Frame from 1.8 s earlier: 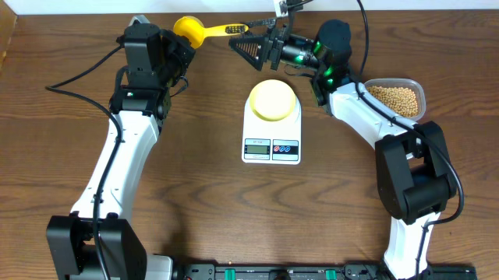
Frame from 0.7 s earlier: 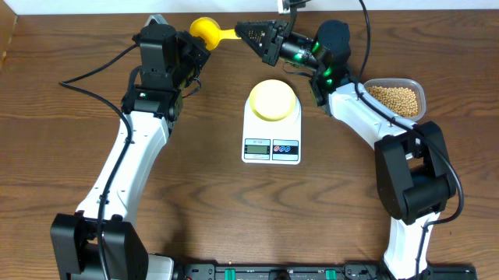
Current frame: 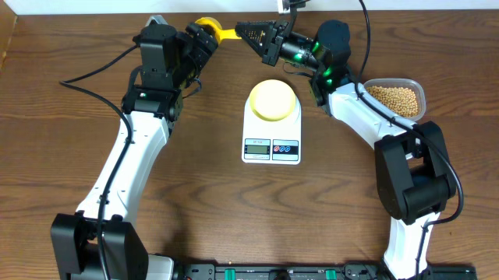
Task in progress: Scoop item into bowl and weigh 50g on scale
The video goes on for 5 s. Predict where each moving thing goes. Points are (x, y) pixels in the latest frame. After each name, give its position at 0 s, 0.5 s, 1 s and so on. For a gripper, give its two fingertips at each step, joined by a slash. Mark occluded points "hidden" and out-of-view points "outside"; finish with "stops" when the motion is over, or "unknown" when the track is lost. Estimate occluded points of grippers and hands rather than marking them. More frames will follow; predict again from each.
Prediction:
yellow plastic scoop: (222, 33) (224, 36) (225, 39) (225, 39) (230, 36) (239, 30) (265, 19) (274, 19) (279, 22) (311, 14) (352, 7)
robot's left gripper: (192, 54)/(210, 29) (193, 69)/(211, 44) (193, 79)/(212, 54) stops
robot's right gripper: (238, 28)/(238, 28) (239, 27)/(239, 27) (239, 27)/(239, 27) (240, 27)/(240, 27) (243, 25)/(243, 25) (257, 17)/(257, 17) (279, 8)/(279, 8) (290, 3)/(290, 3) (288, 13)/(288, 13) (324, 2)/(324, 2) (359, 7)/(359, 7)

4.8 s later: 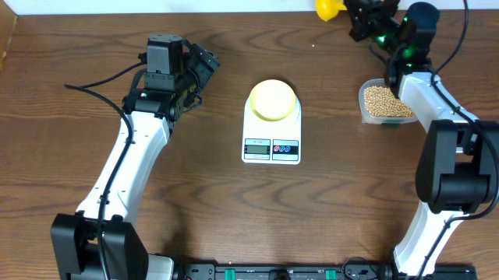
yellow plastic scoop: (336, 6) (376, 8) (402, 9) (403, 9) (403, 9) (401, 11) (401, 11) (401, 11) (400, 12) stops
robot's left gripper: (194, 80)/(213, 55) (194, 80)/(213, 55) (194, 80)/(213, 55) (189, 83)/(209, 58) (196, 86)/(225, 73) (220, 84)/(254, 89) (237, 85)/(268, 102) (245, 103)/(272, 123) (250, 106)/(277, 128) (255, 116)/(279, 138) (254, 121)/(278, 143)
robot's right gripper: outside (387, 1)/(387, 1) (410, 1)/(410, 1) (410, 2)/(410, 2) (410, 1)/(410, 1) (407, 2)/(407, 2) (407, 2)/(407, 2) (407, 1)/(407, 1) (407, 2)/(407, 2) stops

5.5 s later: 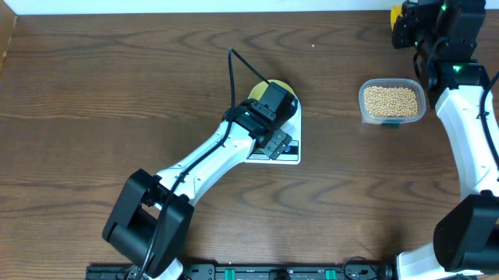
yellow plastic scoop: (399, 18) (399, 18) (399, 18) (399, 18) (399, 18) (399, 19) (396, 23) (393, 27) stops
robot's left gripper: (254, 122)/(278, 142) (253, 123)/(278, 143) (252, 128)/(276, 148) (252, 128)/(276, 148) (252, 128)/(276, 148) (252, 128)/(276, 148) (252, 128)/(276, 148) (252, 128)/(276, 148) (252, 128)/(277, 147) (252, 130)/(277, 147) (252, 132)/(277, 149)
robot's right gripper: (405, 7)/(405, 7) (405, 7)/(405, 7) (405, 7)/(405, 7) (405, 7)/(405, 7) (405, 7)/(405, 7) (405, 7)/(405, 7) (398, 14)/(398, 14) stops

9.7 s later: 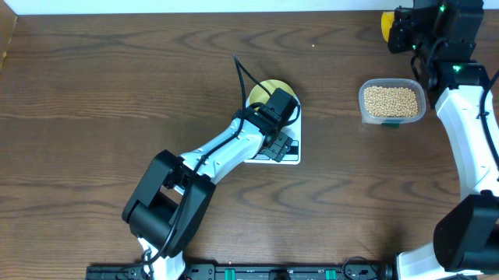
robot's left gripper: (253, 132)/(279, 148) (253, 131)/(279, 147) (253, 131)/(279, 147) (253, 131)/(279, 147) (253, 132)/(279, 148) (252, 129)/(278, 145) (251, 115)/(283, 134) (248, 117)/(280, 137) (227, 109)/(259, 133) (231, 110)/(261, 136) (231, 110)/(261, 136)

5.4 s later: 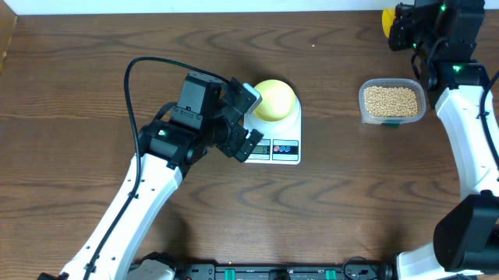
yellow plastic scoop: (393, 23) (394, 23) (397, 22) (399, 26) (398, 30) (398, 30) (396, 33) (395, 37) (396, 48) (399, 64) (402, 80)
robot's right gripper: (398, 9)/(398, 9) (398, 10)/(398, 10) (403, 9)/(403, 9) (402, 17)/(402, 17) (402, 19)/(402, 19) (402, 18)/(402, 18) (400, 19)/(400, 19) (399, 21)/(399, 21) (412, 23)/(412, 23) (420, 38)/(420, 38) (409, 63)/(409, 63)

